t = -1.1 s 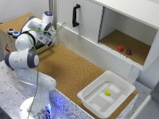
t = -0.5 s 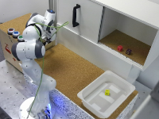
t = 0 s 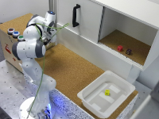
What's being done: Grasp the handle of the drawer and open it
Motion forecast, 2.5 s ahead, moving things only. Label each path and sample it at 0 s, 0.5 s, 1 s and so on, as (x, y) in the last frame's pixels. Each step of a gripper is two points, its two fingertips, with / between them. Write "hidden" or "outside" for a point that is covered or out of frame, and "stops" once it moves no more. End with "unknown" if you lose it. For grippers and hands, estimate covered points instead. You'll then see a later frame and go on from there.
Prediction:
wooden drawer with black handle: (37, 43) (37, 43) (38, 43) (39, 44) stops
gripper: (49, 43)/(43, 38) (49, 44)/(43, 39) (50, 45)/(44, 40) (50, 45)/(46, 42) (49, 44)/(47, 43) (50, 45)/(49, 44)

